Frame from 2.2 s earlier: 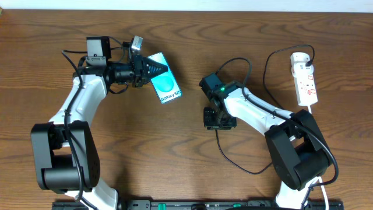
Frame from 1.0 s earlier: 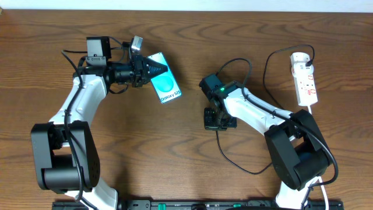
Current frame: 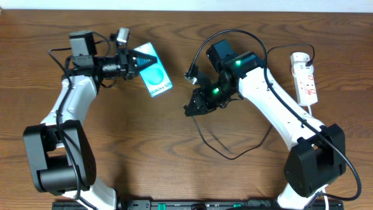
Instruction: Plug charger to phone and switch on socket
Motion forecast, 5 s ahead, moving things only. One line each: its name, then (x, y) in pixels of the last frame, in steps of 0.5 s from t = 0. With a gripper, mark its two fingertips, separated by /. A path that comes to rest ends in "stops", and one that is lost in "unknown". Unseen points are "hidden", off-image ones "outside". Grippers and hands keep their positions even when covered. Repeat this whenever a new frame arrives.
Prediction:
Galaxy S25 phone: (152, 69) (148, 62) (145, 54) (142, 47) stops
black charger cable: (266, 112) (259, 108) (252, 104) (247, 101) stops
robot's left gripper: (157, 61)/(157, 60) (148, 47)/(148, 47) (147, 39)/(147, 38) (147, 38)/(147, 38) stops
robot's right gripper: (187, 114)/(187, 114) (170, 105)/(170, 105) (160, 86)/(160, 86) (160, 84)/(160, 84) (160, 84)/(160, 84) (159, 83)/(159, 83) (159, 83)/(159, 83) (159, 83)/(159, 83) (160, 82)/(160, 82) stops

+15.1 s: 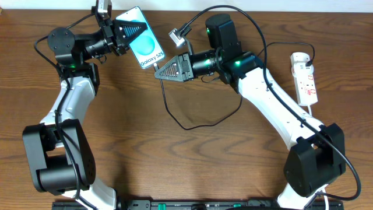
Galaxy S25 phone: (140, 37) (140, 37) (139, 38) (139, 38) (138, 37) (143, 44) (133, 44) (124, 42) (125, 40) (132, 39) (133, 41)
robot's left gripper: (148, 28)/(148, 27) (149, 28)/(148, 28) (148, 30)/(148, 30) (148, 29)/(148, 29) (147, 28)/(147, 28) (153, 37)/(153, 37) (147, 37)/(147, 37) (129, 32)/(129, 32) (133, 30)/(133, 29) (140, 29)/(140, 29) (141, 33)/(141, 32)
robot's right gripper: (156, 75)/(156, 75) (156, 75)/(156, 75) (156, 76)/(156, 76) (155, 74)/(155, 74) (154, 73)/(154, 73) (162, 60)/(162, 60) (162, 66)/(162, 66) (161, 83)/(161, 83) (153, 84)/(153, 84) (150, 83)/(150, 83) (150, 81)/(150, 81)

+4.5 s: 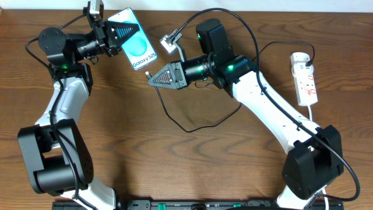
black charger cable: (240, 105) (240, 105) (240, 105) (247, 106) (272, 107) (277, 101) (277, 101) (277, 101) (277, 101) (276, 101) (266, 99)
robot's left gripper: (140, 29)/(140, 29) (141, 33)/(141, 32) (142, 33)/(142, 32) (139, 31)/(138, 31) (134, 29)/(134, 29) (134, 29)/(134, 29) (134, 29)/(134, 29) (134, 29)/(134, 29) (134, 29)/(134, 29) (134, 30)/(134, 29) (131, 29)/(131, 29)
robot's right gripper: (150, 82)/(150, 82) (150, 80)/(150, 80) (150, 79)/(150, 79) (163, 87)/(163, 87) (214, 98)/(214, 98) (216, 115)/(216, 115) (209, 114)/(221, 116) (209, 118)/(217, 119) (208, 116)/(217, 118) (213, 117)/(213, 117) (190, 95)/(190, 95)

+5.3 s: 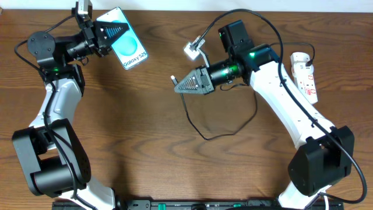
Galaxy S25 phone: (122, 38) (135, 35) (140, 37) stops
black charger cable: (255, 99) (245, 99) (244, 97) stops
robot's left gripper: (129, 28)/(129, 28) (143, 25)/(143, 25) (149, 27)/(149, 26) stops
robot's right gripper: (175, 89)/(175, 89) (162, 90)/(162, 90) (159, 81)/(159, 81) stops

